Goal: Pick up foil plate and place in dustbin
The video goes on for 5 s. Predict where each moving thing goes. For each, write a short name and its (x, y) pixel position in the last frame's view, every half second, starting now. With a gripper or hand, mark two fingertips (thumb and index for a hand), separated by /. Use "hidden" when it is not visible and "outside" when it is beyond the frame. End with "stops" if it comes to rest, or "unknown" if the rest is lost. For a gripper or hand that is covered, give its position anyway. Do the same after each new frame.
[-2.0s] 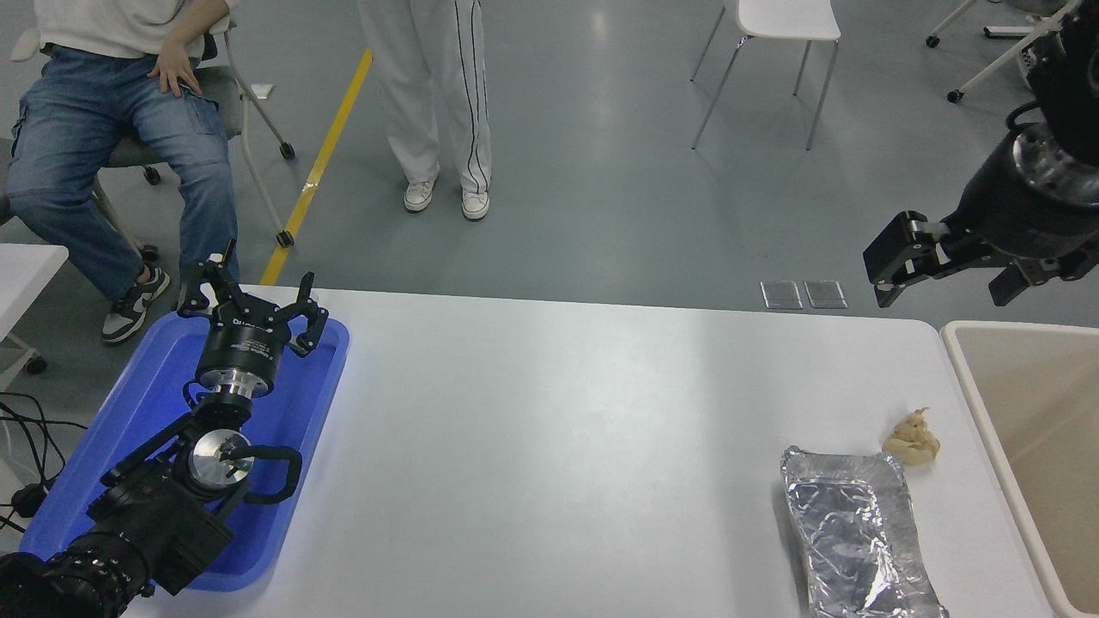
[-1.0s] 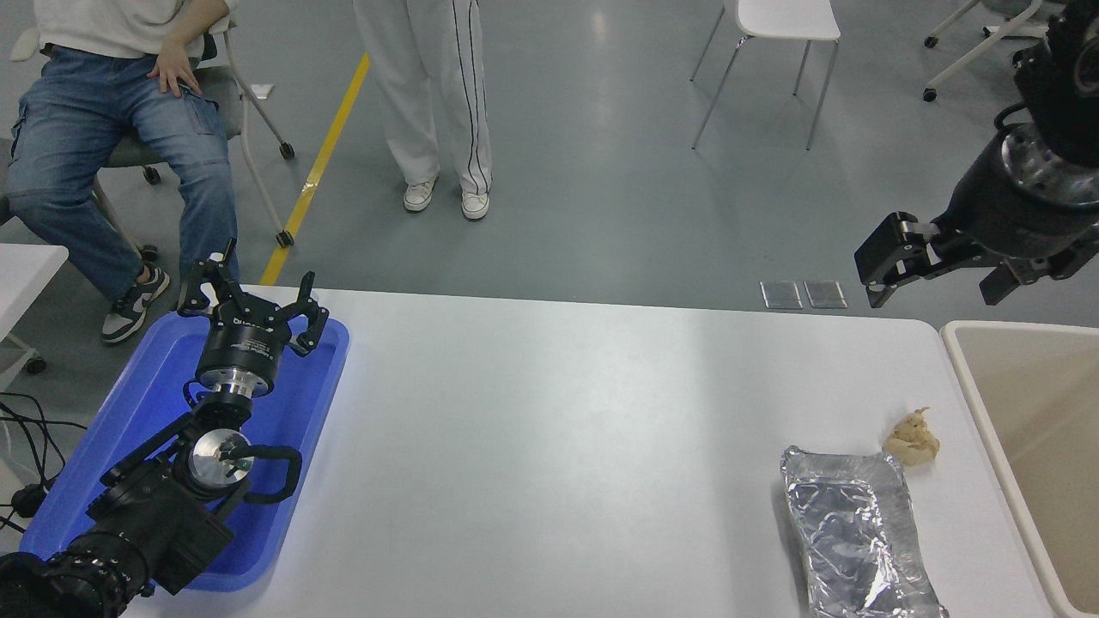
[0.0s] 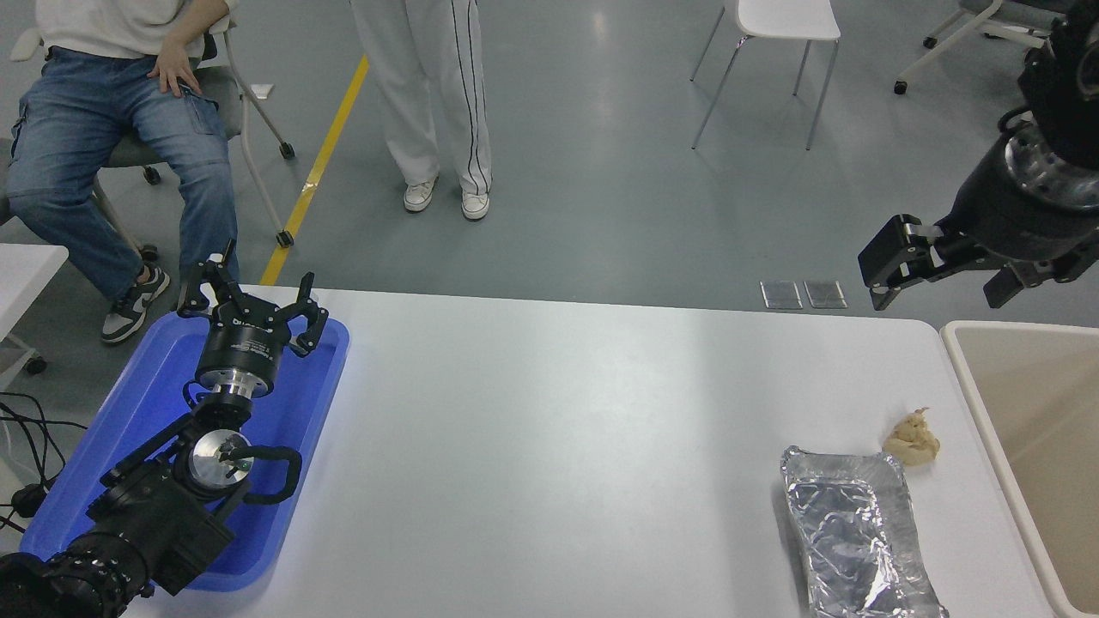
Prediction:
robot's right gripper: (888, 302)/(996, 299) (888, 304)/(996, 302) (903, 321)/(1011, 316) (933, 387)/(1040, 381) (936, 468)/(1035, 461) (897, 506)/(983, 503) (870, 538)/(940, 535) (893, 548)/(956, 548) (927, 565)/(927, 565) (932, 592)/(932, 592) (922, 584)/(922, 584)

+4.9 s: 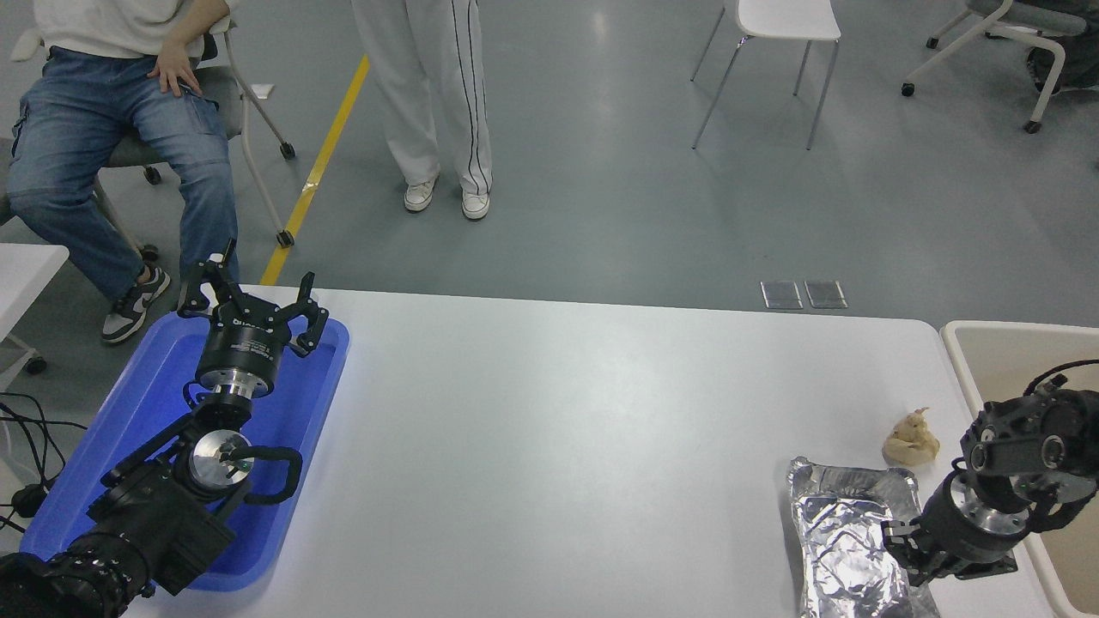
silver foil plate: (860, 551) (849, 518) (846, 411) (871, 305) (903, 252) (959, 253) (1003, 268) hidden hidden hidden (1097, 450)
robot's right gripper: (925, 587)/(925, 587) (913, 563)/(913, 563) (906, 433)/(906, 433) (939, 325)/(939, 325) (980, 274)/(980, 274) (1010, 267)/(1010, 267) outside outside outside outside outside

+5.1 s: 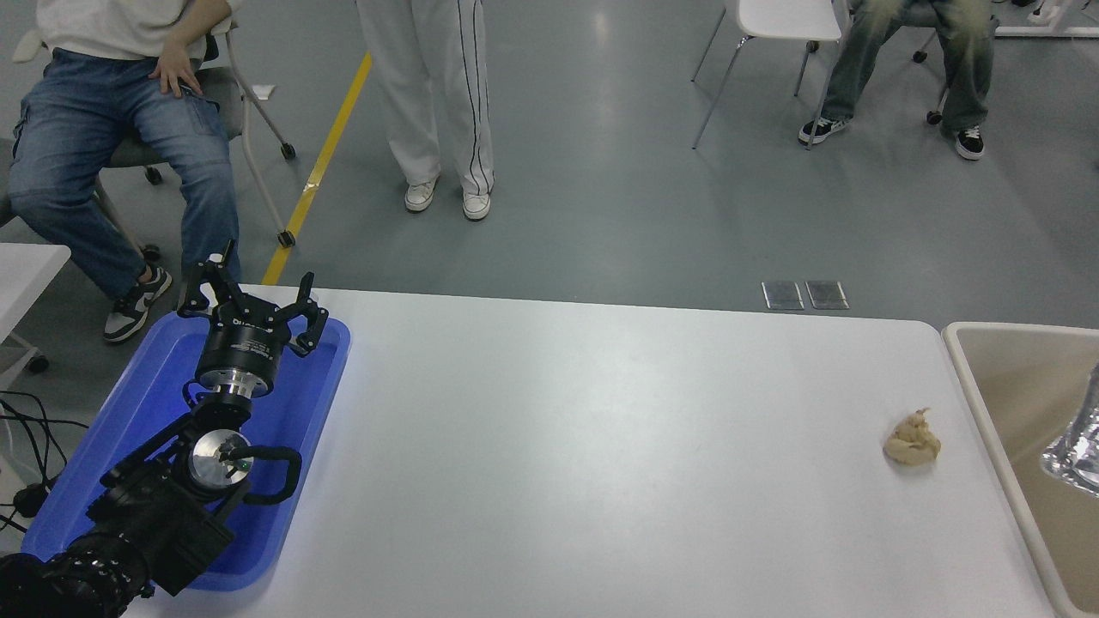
silver foil plate: (1097, 450) (1097, 449) (1097, 441) (1082, 508) hidden hidden hidden hidden hidden hidden hidden
left hand: outside outside outside (52, 22)/(57, 44) (79, 148)/(76, 163) (66, 164)/(61, 185) (74, 151)/(70, 174) (70, 161)/(65, 187) stops
right hand: (149, 76)/(165, 93) (149, 76)/(163, 93) (148, 75)/(163, 93) (151, 69)/(161, 88) (157, 80)/(166, 101) (152, 126)/(151, 146) (132, 149)/(137, 175) (125, 149)/(127, 177) stops
robot's right gripper: outside outside outside outside outside outside outside outside (1066, 495)/outside (991, 419)/outside (893, 367)/(1000, 370)

